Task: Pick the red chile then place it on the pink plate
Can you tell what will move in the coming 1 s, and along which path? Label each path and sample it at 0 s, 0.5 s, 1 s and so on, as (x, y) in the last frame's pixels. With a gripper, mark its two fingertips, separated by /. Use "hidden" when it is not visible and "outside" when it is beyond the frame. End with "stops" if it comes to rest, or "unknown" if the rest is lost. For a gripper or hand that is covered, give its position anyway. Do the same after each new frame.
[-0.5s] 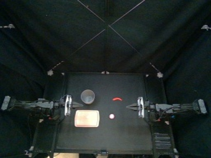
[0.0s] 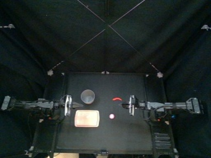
right gripper: (119, 104)/(119, 105) (117, 99)/(116, 102) (118, 97)/(115, 103)

